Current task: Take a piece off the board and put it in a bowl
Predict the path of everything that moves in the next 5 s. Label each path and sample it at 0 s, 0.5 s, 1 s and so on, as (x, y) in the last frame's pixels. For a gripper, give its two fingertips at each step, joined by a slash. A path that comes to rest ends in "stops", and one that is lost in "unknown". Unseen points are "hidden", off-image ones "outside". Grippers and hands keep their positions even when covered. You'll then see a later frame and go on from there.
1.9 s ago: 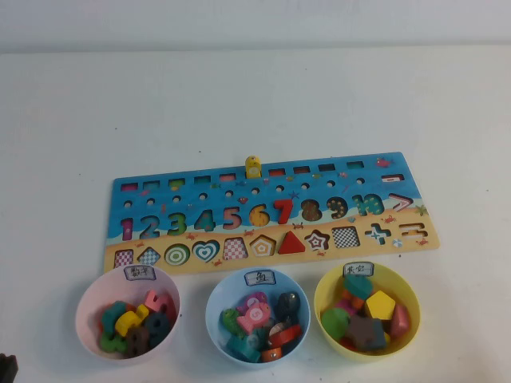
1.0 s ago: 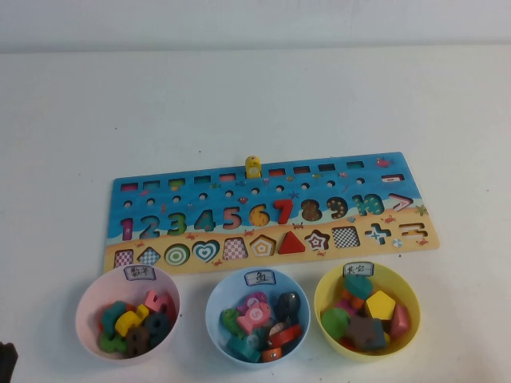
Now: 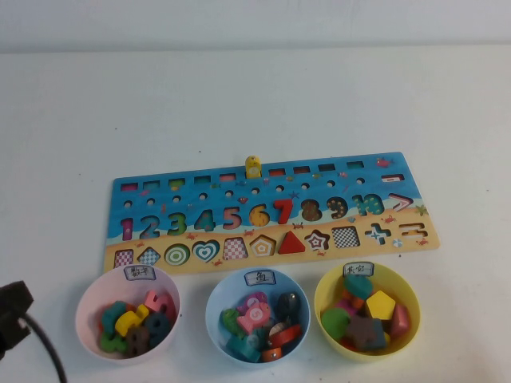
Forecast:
robot's left gripper: (19, 295)/(19, 295) (68, 242)/(68, 242) (118, 223)/(118, 223) (184, 176)/(184, 176) (255, 163)/(255, 163) (238, 161)/(265, 164) (243, 160)/(270, 161) (241, 165)/(268, 167) (241, 162)/(268, 164) (244, 162)/(270, 164) (250, 163)/(265, 164)

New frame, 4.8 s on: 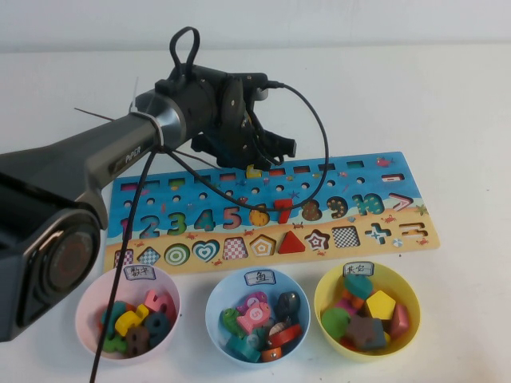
yellow wooden fish piece: (253, 167) (254, 167) (253, 163) (246, 142) (204, 177) (218, 227) (232, 276) (242, 317) (233, 325) (227, 332) (227, 332)
robot's left gripper: (248, 163)/(265, 164) (251, 163)/(265, 164) (251, 164)/(265, 165) (243, 137)/(258, 139) (199, 165)/(216, 170) (175, 272)/(194, 277) (236, 315)/(251, 325) (242, 306)/(256, 315) (235, 299)/(265, 323) (235, 264)/(245, 272) (184, 262)/(185, 263)

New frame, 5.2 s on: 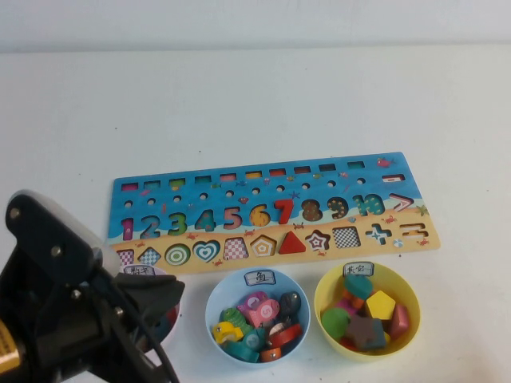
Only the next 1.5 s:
robot's left gripper: (173, 287)/(173, 288) (168, 267)/(169, 267) outside outside

